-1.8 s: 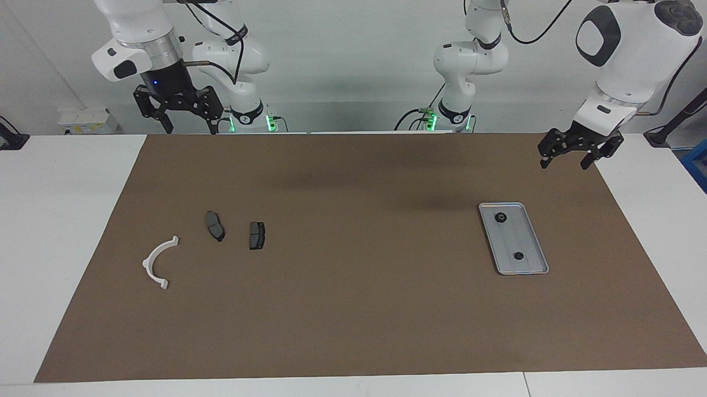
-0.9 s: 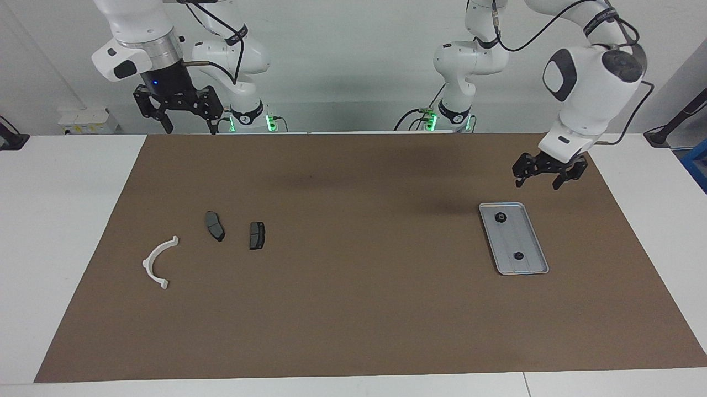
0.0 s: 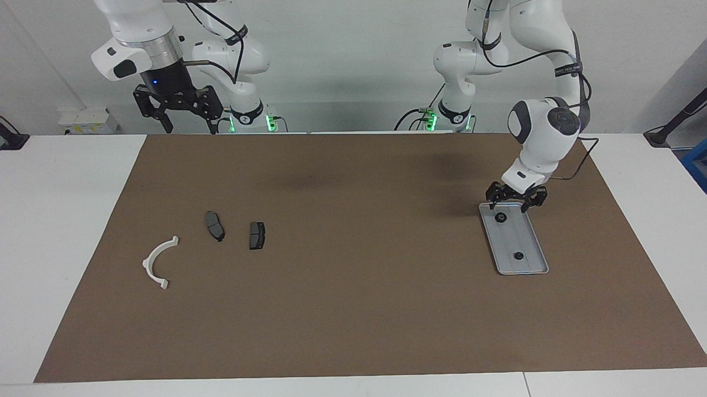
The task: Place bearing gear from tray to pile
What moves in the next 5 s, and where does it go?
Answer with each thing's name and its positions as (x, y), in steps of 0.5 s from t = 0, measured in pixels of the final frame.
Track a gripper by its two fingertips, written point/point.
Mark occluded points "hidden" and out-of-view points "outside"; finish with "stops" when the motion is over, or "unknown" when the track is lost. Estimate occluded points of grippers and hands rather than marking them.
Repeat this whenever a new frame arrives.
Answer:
larger black bearing gear: (500, 217) (500, 217) (500, 217) (500, 217) (500, 217) (499, 217) (503, 215) (459, 208) (405, 214) (388, 227) (383, 236)
robot's left gripper: (493, 208)/(522, 211) (491, 218)/(520, 221) (492, 216)/(521, 218) (491, 215)/(519, 218) (489, 214)/(517, 216) (488, 216)/(506, 217) (494, 218)/(504, 218) (473, 208)/(485, 208) (394, 209)/(406, 210) (375, 231)/(386, 232) (378, 236)/(389, 237)
robot's right gripper: (172, 131)/(213, 132) (172, 132)/(213, 133) (189, 172)/(226, 173) (208, 219)/(241, 221) (213, 236)/(245, 238) (211, 236)/(243, 239) (211, 236)/(243, 239) (209, 237)/(242, 239) (203, 239)/(235, 242) stops

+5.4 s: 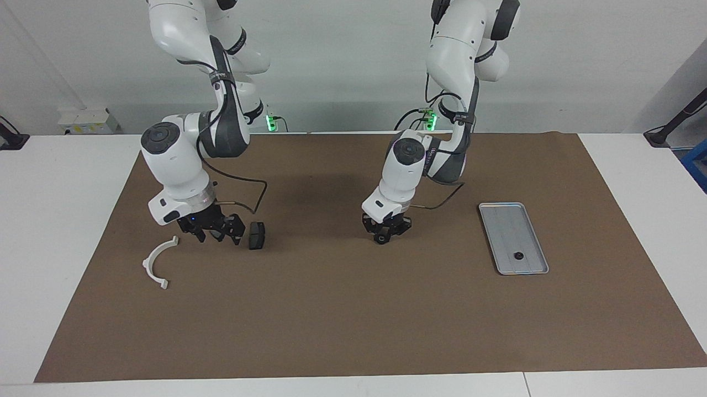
robot's left gripper: (375, 239)/(386, 240) (375, 240)/(386, 241) (372, 220)/(394, 222) (475, 203)/(499, 205) (515, 221)/(539, 222) (502, 239)/(525, 240) (506, 251)/(529, 252) (507, 253)/(529, 254) (506, 255)/(526, 256) (513, 257)/(521, 257) (532, 248)/(541, 249)
robot's right gripper: (205, 240)/(237, 243) (204, 240)/(236, 243) (205, 240)/(238, 243) (261, 229)/(292, 233) (322, 208)/(353, 212) (359, 222)/(388, 230) (369, 234)/(398, 242) (367, 239)/(396, 247) (366, 241)/(392, 248) (370, 239)/(394, 246) (374, 241)/(389, 245)

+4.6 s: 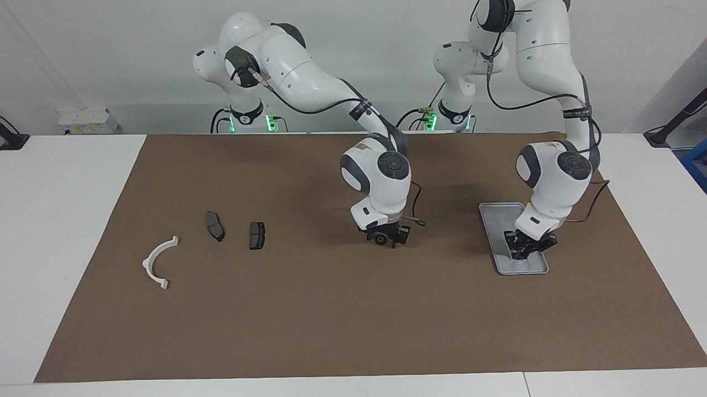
larger black bearing gear: (380, 239) (381, 240) (356, 242) (277, 248) (220, 261) (208, 279) stops
smaller black bearing gear: (518, 256) (520, 247) (505, 237) (452, 226) (398, 217) (367, 223) (371, 236) stops
robot's left gripper: (517, 256)/(525, 256) (529, 246)/(538, 247) (517, 240)/(526, 241) (498, 238)/(507, 239) (376, 210)/(384, 209) (366, 231)/(373, 229) (367, 238)/(374, 236) (366, 242)/(374, 240) (365, 242)/(374, 240) (360, 226)/(386, 220) (431, 181)/(463, 179)
robot's right gripper: (370, 239)/(393, 246) (376, 241)/(387, 245) (371, 241)/(382, 244) (282, 239)/(295, 240) (207, 268)/(221, 267) (202, 283)/(215, 281) (204, 284)/(217, 282) (192, 280)/(226, 276) (200, 251)/(238, 246) (201, 247)/(239, 242) (270, 232)/(304, 236)

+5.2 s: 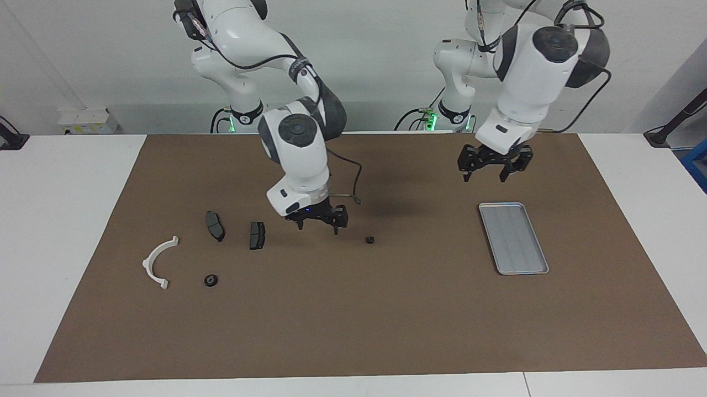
smaller black bearing gear: (370, 239) (370, 239) (370, 239) (370, 239) (370, 239) (370, 239) (369, 240) (364, 241) (338, 247) (273, 269) (246, 287)
robot's left gripper: (468, 179)/(501, 179) (543, 178)/(577, 179) (544, 170)/(579, 172) (544, 169)/(579, 171) (546, 169)/(581, 170) (556, 168)/(589, 168) (554, 166)/(587, 165) (552, 166)/(585, 166) (546, 166)/(580, 167) (549, 166)/(582, 166) (552, 165)/(588, 165)
robot's right gripper: (302, 228)/(335, 232) (356, 225)/(386, 229) (356, 232)/(385, 236) (357, 233)/(383, 237) (357, 236)/(380, 239) (357, 238)/(378, 241) (359, 240)/(374, 243) (362, 243)/(369, 244) (341, 244)/(349, 245) (255, 276)/(264, 275) (243, 290)/(251, 288)

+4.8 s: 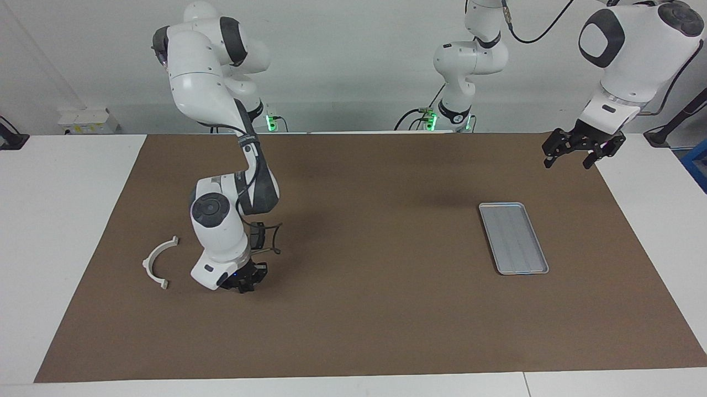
robot's right gripper: (242, 291)/(251, 289) (241, 290)/(254, 287) (227, 282)/(260, 275) (214, 276)/(250, 270) (202, 244)/(239, 240) (182, 163)/(222, 160) (182, 129)/(222, 127) (172, 140)/(213, 139) (173, 141)/(214, 141) (177, 140)/(217, 142) (180, 141)/(220, 141)

